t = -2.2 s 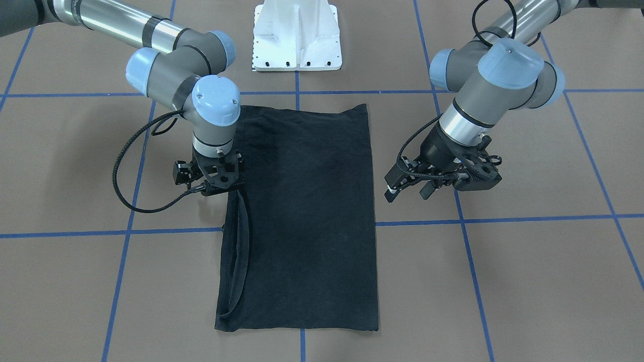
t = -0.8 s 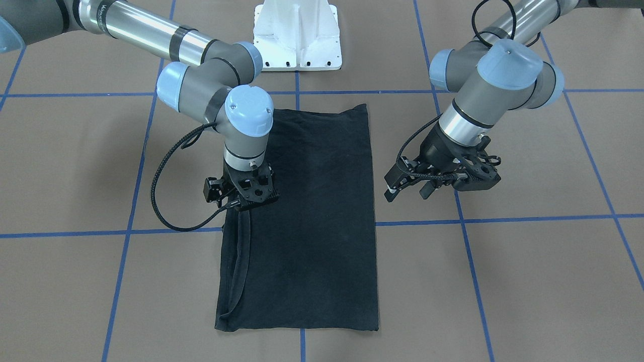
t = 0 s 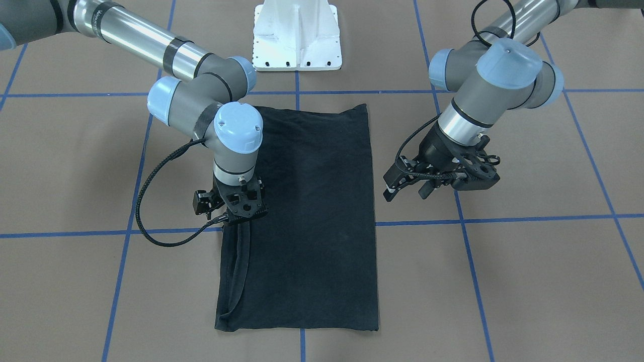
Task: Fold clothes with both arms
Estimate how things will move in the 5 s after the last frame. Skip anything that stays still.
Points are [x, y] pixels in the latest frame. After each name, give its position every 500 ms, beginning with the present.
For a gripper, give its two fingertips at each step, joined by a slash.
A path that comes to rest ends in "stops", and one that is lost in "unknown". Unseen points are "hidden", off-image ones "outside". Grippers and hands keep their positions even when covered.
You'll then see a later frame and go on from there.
robot's left gripper: [420, 197]/[388, 199] [419, 197]/[386, 199] [418, 197]/[385, 199] [415, 197]/[382, 198] [409, 193]/[375, 192] [406, 192]/[371, 190] stops
robot's right gripper: [246, 207]/[210, 216] [240, 209]/[203, 218] [225, 212]/[188, 221] [223, 207]/[183, 217] [236, 210]/[196, 222] [239, 232]/[200, 246] [232, 250]/[193, 263] [231, 253]/[192, 266] [221, 260]/[181, 273] [223, 262]/[183, 277] [229, 266]/[188, 281]

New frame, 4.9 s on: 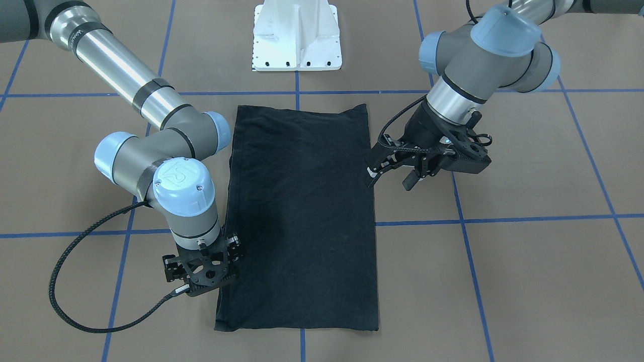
robot's left gripper: [404, 189]/[369, 186] [404, 189]/[369, 186] [404, 189]/[368, 186] [406, 189]/[370, 186] [410, 161]/[376, 156] [396, 128]/[368, 124] [374, 108]/[349, 107] [375, 108]/[351, 109] [372, 108]/[348, 108] [367, 106]/[345, 107] [362, 107]/[344, 108]
robot's right gripper: [229, 265]/[189, 280] [226, 272]/[186, 287] [223, 273]/[183, 287] [229, 269]/[188, 285] [243, 225]/[201, 235] [243, 168]/[204, 174] [242, 137]/[205, 142] [246, 125]/[212, 132] stops

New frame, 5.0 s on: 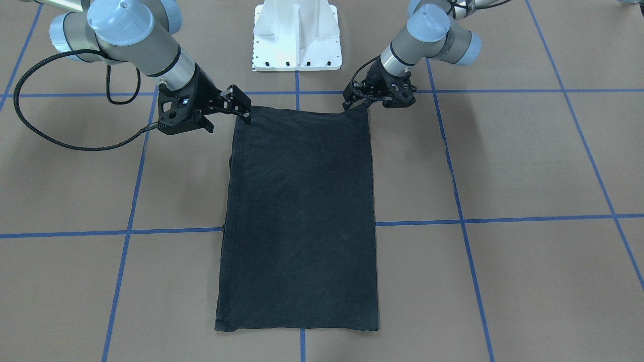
robot's right gripper: [248, 122]/[214, 130] [248, 124]/[214, 131] [246, 126]/[212, 133] [248, 125]/[214, 131] [250, 122]/[217, 128] [268, 111]/[237, 114] [266, 111]/[235, 110] [263, 115]/[232, 113] [263, 115]/[233, 114] [261, 115]/[236, 114] [257, 116]/[242, 115]

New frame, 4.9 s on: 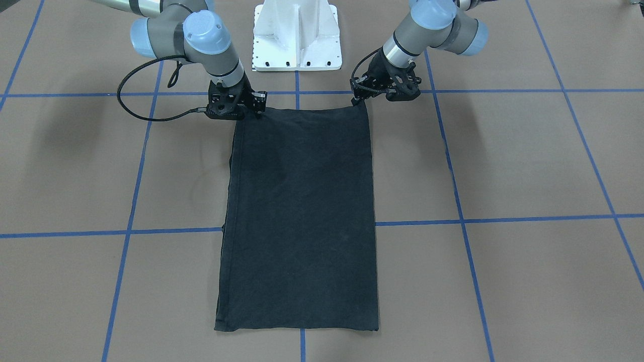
black garment: [300, 219] [300, 219] [299, 216] [297, 204] [295, 192] [293, 180] [293, 167] [294, 158] [294, 162] [294, 175] [294, 188]
robot's left gripper: [354, 105]/[353, 105] [354, 105]/[353, 105] [354, 106]/[353, 106] [355, 102]/[354, 102] [355, 86]/[354, 86] [353, 75]/[352, 75] [346, 54]/[345, 54] [343, 39]/[342, 39] [343, 50]/[342, 50] [343, 88]/[342, 88] [350, 145]/[349, 145]
robot's right gripper: [259, 116]/[240, 115] [253, 116]/[246, 116] [250, 116]/[250, 116] [256, 111]/[256, 111] [253, 85]/[253, 85] [235, 70]/[234, 70] [228, 59]/[228, 59] [227, 64]/[227, 64] [223, 80]/[223, 80] [228, 106]/[227, 106] [223, 145]/[222, 145]

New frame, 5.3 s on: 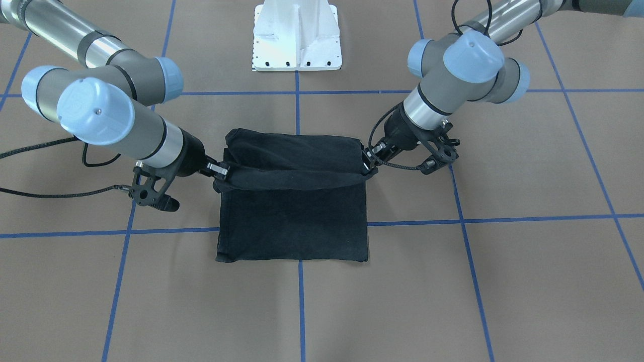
black garment: [294, 197] [293, 200] [293, 203] [294, 206] stops
robot's left gripper: [363, 172]/[362, 172] [360, 198]/[359, 199] [367, 213]/[366, 213] [373, 223]/[372, 224] [360, 226]/[359, 227] [358, 231]/[346, 239] [378, 234]/[353, 252] [387, 235]/[363, 253] [392, 234]/[368, 252] stops
robot's right gripper: [225, 175]/[225, 175] [220, 201]/[219, 201] [224, 211]/[223, 211] [220, 217]/[219, 217] [223, 217]/[222, 217] [228, 221]/[215, 214] [237, 228]/[205, 213] [269, 219]/[231, 216] [270, 213]/[234, 223] [261, 209]/[238, 217] [260, 208]/[239, 215]

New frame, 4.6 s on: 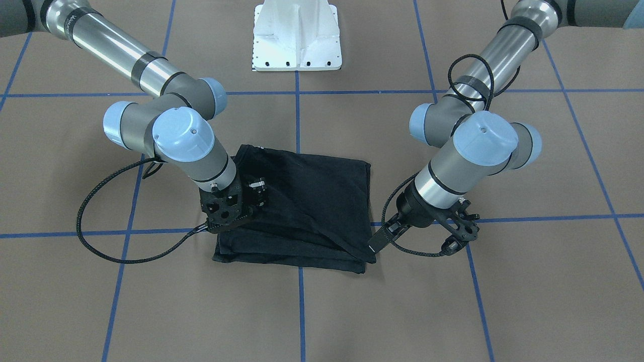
robot's left gripper: [393, 234]/[370, 252] [394, 234]/[370, 252] [396, 233]/[373, 252] [397, 234]/[374, 252] [397, 234]/[373, 252] [396, 234]/[373, 252] [396, 234]/[372, 252] [396, 234]/[373, 252] [395, 233]/[372, 252] [399, 236]/[375, 254] [429, 242]/[402, 255]
robot's right gripper: [260, 209]/[238, 216] [261, 207]/[240, 215] [262, 207]/[242, 214] [263, 206]/[246, 212] [255, 210]/[254, 210] [251, 215]/[251, 215] [240, 224]/[240, 224] [230, 230]/[230, 230] [225, 236]/[223, 237] [228, 239]/[197, 246] [190, 250]/[145, 259]

